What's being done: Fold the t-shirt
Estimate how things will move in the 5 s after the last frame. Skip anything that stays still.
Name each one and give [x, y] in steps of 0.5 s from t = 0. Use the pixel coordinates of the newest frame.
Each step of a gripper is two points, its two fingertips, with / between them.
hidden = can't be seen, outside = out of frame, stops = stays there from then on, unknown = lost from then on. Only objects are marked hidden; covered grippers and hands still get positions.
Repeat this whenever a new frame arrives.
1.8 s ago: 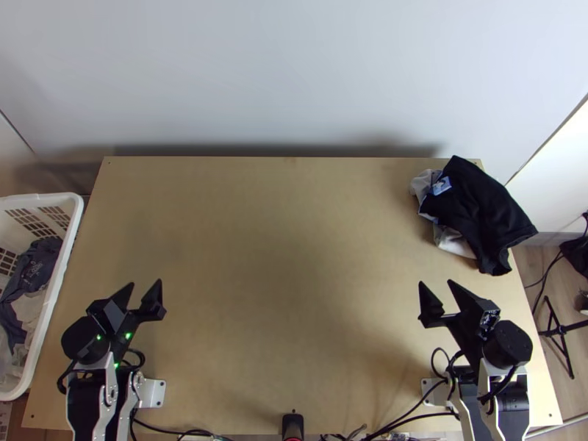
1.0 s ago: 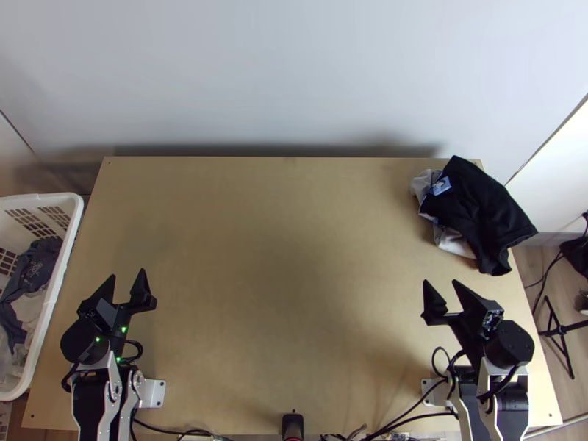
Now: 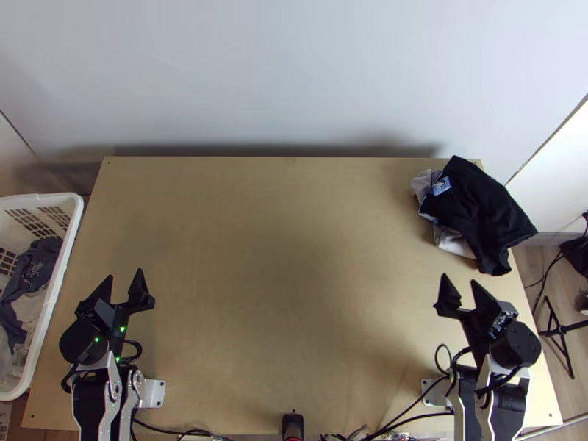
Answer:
robot's left gripper: [116, 278]/[146, 271] [116, 274]/[146, 268] [128, 258]/[158, 257] [114, 218]/[147, 215] [104, 165]/[137, 155] [105, 145]/[138, 134] [63, 176]/[94, 162] [10, 227]/[39, 209] outside/[20, 251] [2, 305]/[26, 284] [18, 317]/[41, 297]
robot's right gripper: [442, 273]/[472, 280] [457, 268]/[492, 277] [456, 245]/[497, 244] [446, 188]/[489, 187] [430, 124]/[472, 125] [407, 111]/[447, 112] [396, 140]/[433, 139] [385, 158]/[421, 156] [375, 166]/[411, 161] [372, 171]/[408, 166] [368, 171]/[404, 165]

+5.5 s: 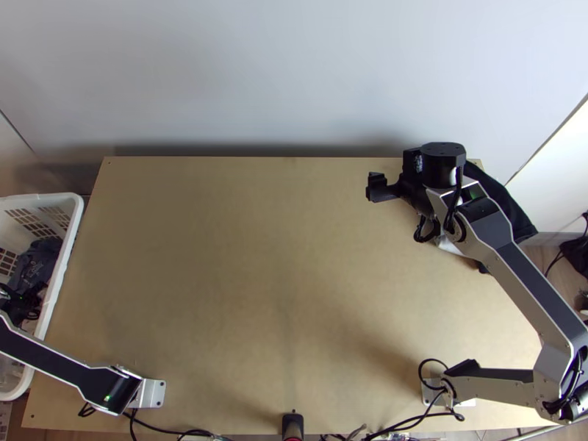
cream t-shirt: [26, 314] [17, 299] [39, 272] [69, 242] [100, 213] [183, 225] [217, 240] [252, 245] [283, 250] [296, 257] [300, 265]
robot's left gripper: [32, 308]/[38, 302] [4, 276]/[4, 276] outside outside [85, 167]/[85, 167] [191, 186]/[191, 186] [271, 217]/[271, 217] [338, 226]/[338, 226] [382, 229]/[382, 229] [403, 258]/[403, 258] [387, 310]/[389, 311]
robot's right gripper: [366, 172]/[403, 164] [365, 175]/[401, 167] [367, 179]/[404, 171] [374, 185]/[411, 178] [387, 195]/[424, 189] [402, 214]/[438, 211] [414, 227]/[451, 227] [431, 236]/[467, 240] [460, 234]/[496, 245] [488, 227]/[524, 242] [490, 227]/[525, 243]

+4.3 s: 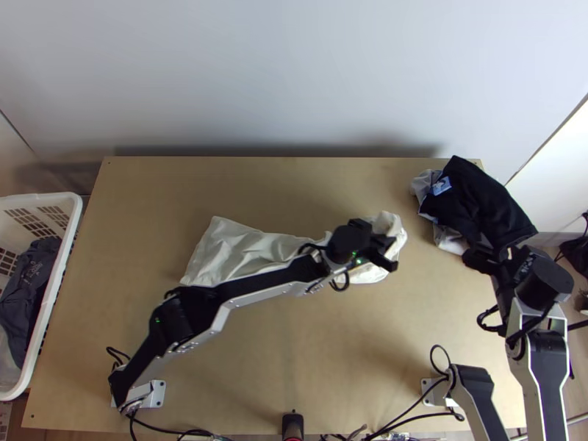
cream t-shirt: [294, 255] [299, 262] [303, 269] [306, 274] [306, 274] [306, 274] [306, 274] [306, 274] [306, 274] [306, 274] [312, 264]
robot's left gripper: [398, 241]/[398, 241] [396, 292]/[396, 292] [365, 308]/[388, 327] [363, 293]/[392, 313] [298, 226]/[328, 236] [239, 210]/[268, 212] [218, 211]/[247, 211] [198, 217]/[227, 216] [186, 221]/[215, 220] [184, 225]/[213, 224] [182, 228]/[211, 227]
robot's right gripper: [478, 230]/[514, 244] [493, 226]/[528, 242] [478, 232]/[514, 247] [457, 230]/[492, 243] [422, 247]/[453, 255] [402, 262]/[432, 266] [392, 261]/[422, 265] [386, 254]/[409, 256] [383, 261]/[405, 262] [395, 262]/[399, 262] [401, 227]/[402, 227]

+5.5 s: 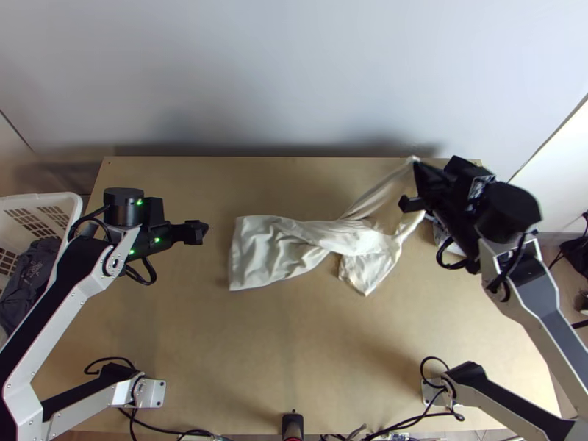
cream t-shirt: [328, 239] [346, 232] [400, 202] [392, 209] [388, 214] [397, 209] [405, 210] [399, 207] [381, 150] [365, 166] [351, 249]
robot's left gripper: [180, 229]/[209, 228] [178, 227]/[207, 226] [204, 225]/[233, 229] [276, 236]/[301, 252] [322, 242]/[342, 266] [343, 242]/[360, 269] [347, 225]/[351, 230] [329, 215]/[329, 215] [232, 91]/[232, 91] [163, 139]/[163, 139] [226, 254]/[226, 254]
robot's right gripper: [414, 159]/[415, 159] [427, 133]/[427, 133] [465, 79]/[466, 79] [438, 99]/[439, 99] [431, 116]/[432, 116] [454, 109]/[455, 110] [470, 113]/[471, 114] [472, 115]/[473, 116] [545, 44]/[546, 44] [583, 32]/[584, 32] [492, 117]/[493, 117]

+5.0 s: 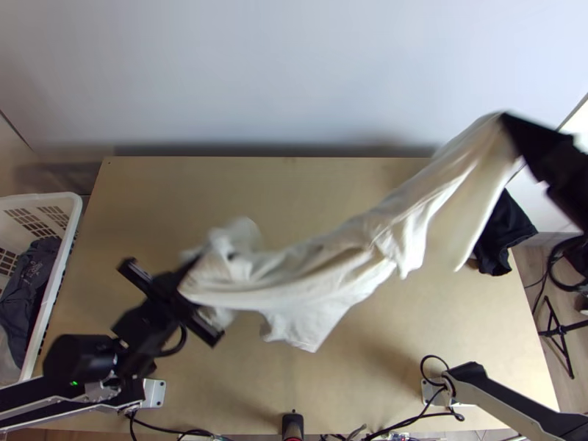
cream t-shirt: [354, 248] [317, 263] [288, 246] [268, 256] [266, 257] [266, 257] [266, 257] [266, 257] [266, 257] [263, 255] [266, 240]
robot's left gripper: [223, 248]/[223, 248] [231, 281]/[231, 281] [204, 248]/[204, 248] [194, 246]/[215, 260] [193, 248]/[216, 263] [184, 244]/[208, 258] [181, 243]/[206, 257] [180, 243]/[205, 256] [180, 243]/[205, 256] [173, 241]/[199, 253] [169, 245]/[194, 256]
robot's right gripper: [499, 111]/[499, 111] [422, 158]/[423, 159] [379, 136]/[379, 137] [347, 147]/[370, 162] [309, 262]/[334, 265] [291, 310]/[317, 308] [261, 322]/[289, 317] [268, 321]/[295, 317] [270, 322]/[297, 318] [281, 309]/[286, 308] [288, 213]/[288, 213]

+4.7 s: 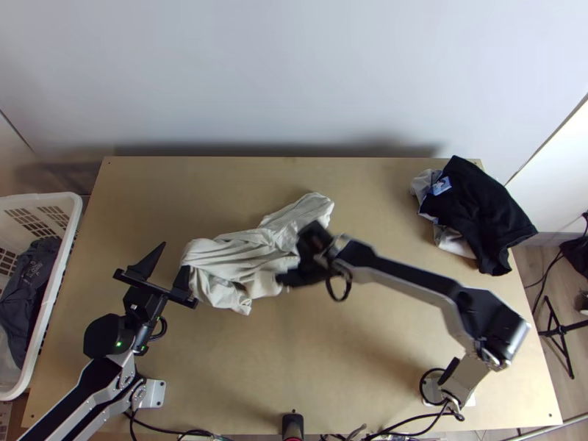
cream t-shirt: [260, 254] [271, 228] [284, 204] [295, 191] [317, 182] [347, 176] [338, 188] [335, 193] [333, 197] [328, 197] [315, 172]
robot's left gripper: [168, 241]/[194, 252] [175, 247]/[199, 258] [188, 246]/[209, 258] [198, 254]/[217, 268] [188, 221]/[210, 229] [211, 214]/[232, 222] [239, 198]/[258, 208] [288, 217]/[303, 223] [318, 219]/[333, 223] [302, 191]/[302, 191] [253, 122]/[253, 122]
robot's right gripper: [282, 279]/[283, 279] [302, 151]/[303, 151] [339, 90]/[339, 90] [351, 77]/[352, 78] [378, 35]/[379, 35] [396, 33]/[396, 33] [380, 55]/[380, 55] [368, 71]/[368, 72] [372, 78]/[373, 78] [373, 87]/[373, 87] [370, 76]/[370, 76]

